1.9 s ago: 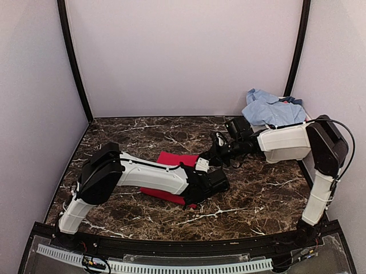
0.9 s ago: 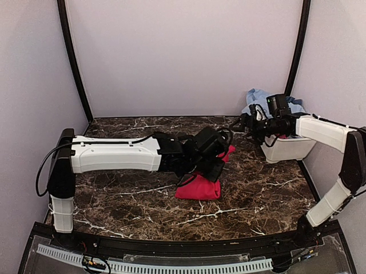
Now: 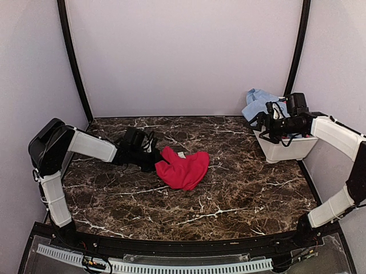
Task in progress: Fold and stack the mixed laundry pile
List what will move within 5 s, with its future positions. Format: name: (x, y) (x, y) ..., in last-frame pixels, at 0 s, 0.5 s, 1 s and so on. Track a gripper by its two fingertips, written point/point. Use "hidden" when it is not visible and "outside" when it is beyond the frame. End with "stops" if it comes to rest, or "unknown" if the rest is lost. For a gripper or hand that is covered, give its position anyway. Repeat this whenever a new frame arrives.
red t-shirt with white label: (183, 168) (165, 161) (162, 161) (162, 161) (162, 161) (163, 161) (165, 164) (166, 168) stops
robot's left gripper: (168, 166)/(169, 165) (146, 157)/(151, 153) (118, 136)/(131, 127) (129, 162)/(142, 156) (131, 164)/(142, 160) (135, 168)/(140, 165) (139, 169)/(139, 169) (135, 182)/(140, 180) (131, 158)/(145, 154) (143, 157)/(154, 154) (140, 154)/(147, 151)
robot's right gripper: (246, 126)/(259, 136) (245, 126)/(257, 136) (225, 139)/(235, 145) (190, 175)/(196, 177) (175, 178)/(181, 179) (176, 179)/(176, 180) (186, 167)/(186, 167) (188, 187)/(193, 187) (192, 175)/(200, 176) (186, 184)/(192, 186) (192, 182)/(193, 182)

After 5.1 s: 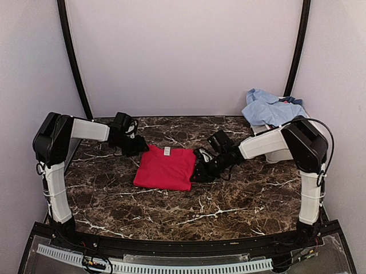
red t-shirt with white label: (166, 168) (166, 168) (165, 165) (141, 152) (124, 146) (113, 144) (111, 140) (108, 137) (103, 135) stops
robot's left gripper: (138, 153)/(148, 149) (143, 149)/(163, 147) (152, 171)/(173, 173) (125, 150)/(143, 148) (101, 143)/(117, 139) (107, 123)/(125, 125) (113, 141)/(130, 146) (107, 136)/(124, 135) (101, 131)/(117, 130) (88, 115)/(105, 113) (87, 147)/(105, 143)
robot's right gripper: (191, 180)/(195, 181) (197, 158)/(209, 160) (208, 163)/(221, 165) (212, 160)/(225, 162) (217, 160)/(229, 162) (217, 160)/(228, 163) (216, 159)/(228, 162) (218, 158)/(230, 162) (219, 159)/(231, 162) (219, 152)/(231, 155) (220, 148)/(232, 152)

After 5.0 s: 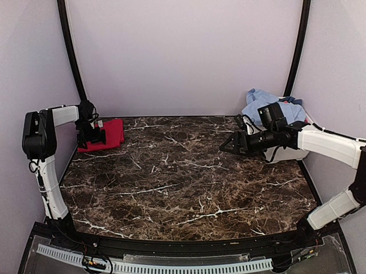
light blue button-up shirt: (274, 113) (274, 113) (274, 113) (274, 113) (274, 113) (275, 111) (250, 75) (206, 97) (194, 173) stops
robot's left gripper: (87, 148)/(105, 143) (87, 151)/(103, 144) (88, 140)/(105, 138) (100, 91)/(120, 89) (117, 115)/(137, 116) (117, 115)/(137, 116) (117, 116)/(137, 116) (111, 113)/(131, 112) (114, 120)/(134, 118) (125, 140)/(142, 137) (145, 169)/(160, 167)
robot's right gripper: (220, 148)/(232, 152) (220, 150)/(232, 153) (220, 147)/(233, 150) (246, 98)/(263, 101) (259, 107)/(277, 111) (270, 110)/(271, 110) (261, 48)/(261, 48) (223, 58)/(224, 59) (225, 117)/(237, 120) (175, 178)/(187, 171) (179, 198)/(191, 189)

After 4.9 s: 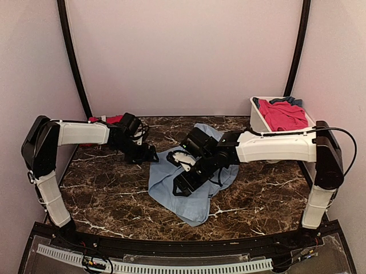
light blue button-up shirt: (194, 173) (194, 172) (187, 161) (184, 156) (151, 135) (153, 135) (177, 157) (181, 171) (181, 170) (181, 170) (186, 170)
robot's left gripper: (142, 163)/(158, 161) (157, 165)/(161, 165) (166, 118)/(167, 118) (170, 98)/(170, 98) (120, 57)/(120, 57) (185, 37)/(186, 36) (221, 116)/(240, 117) (144, 145)/(160, 144) (150, 159)/(160, 159) (157, 166)/(163, 166) (166, 163)/(166, 163)
robot's right gripper: (174, 194)/(187, 185) (182, 192)/(196, 182) (178, 186)/(194, 171) (156, 158)/(180, 144) (166, 147)/(190, 133) (200, 127)/(218, 117) (233, 148)/(251, 145) (225, 166)/(244, 163) (226, 168)/(243, 168) (222, 172)/(238, 174) (211, 165)/(226, 166)

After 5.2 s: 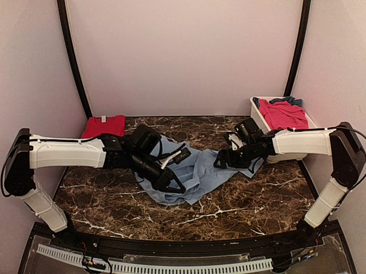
light blue button-up shirt: (189, 170) (194, 184) (192, 186) (184, 187) (173, 189) (164, 190) (164, 188) (165, 182) (176, 187) stops
robot's left gripper: (184, 191)/(184, 191) (197, 227)/(197, 228) (183, 154)/(195, 159) (163, 163)/(177, 169) (127, 174)/(138, 175) (143, 165)/(158, 169) (140, 171)/(150, 173) (131, 160)/(133, 160) (128, 164)/(131, 164) (135, 167)/(138, 168) (138, 167)/(141, 168)
robot's right gripper: (215, 165)/(230, 165) (228, 159)/(246, 160) (235, 176)/(253, 178) (216, 173)/(234, 174) (202, 194)/(221, 190) (196, 186)/(214, 181) (188, 192)/(205, 186) (221, 189)/(221, 189) (240, 183)/(240, 183) (212, 149)/(229, 150) (196, 132)/(211, 131)

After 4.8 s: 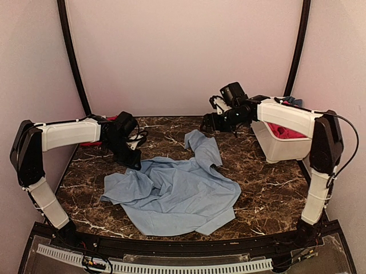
light blue button-up shirt: (177, 189) (177, 189) (178, 189) (178, 189) (178, 188) (178, 188) (177, 186) (172, 188) (169, 193) (166, 193) (164, 192)
robot's left gripper: (137, 168)/(140, 169) (138, 167)/(142, 168) (138, 167)/(143, 169) (139, 167)/(144, 169) (139, 168)/(144, 169) (139, 168)/(144, 169) (141, 171)/(145, 172) (145, 164)/(145, 164) (145, 161)/(145, 161) (140, 159)/(141, 159) (140, 159)/(141, 159)
robot's right gripper: (200, 129)/(216, 129) (188, 130)/(203, 129) (190, 139)/(202, 138) (189, 143)/(204, 142) (195, 146)/(208, 143) (206, 149)/(206, 148) (200, 122)/(200, 122) (170, 129)/(171, 129) (185, 199)/(194, 187) (199, 209)/(207, 201) (199, 210)/(200, 209)

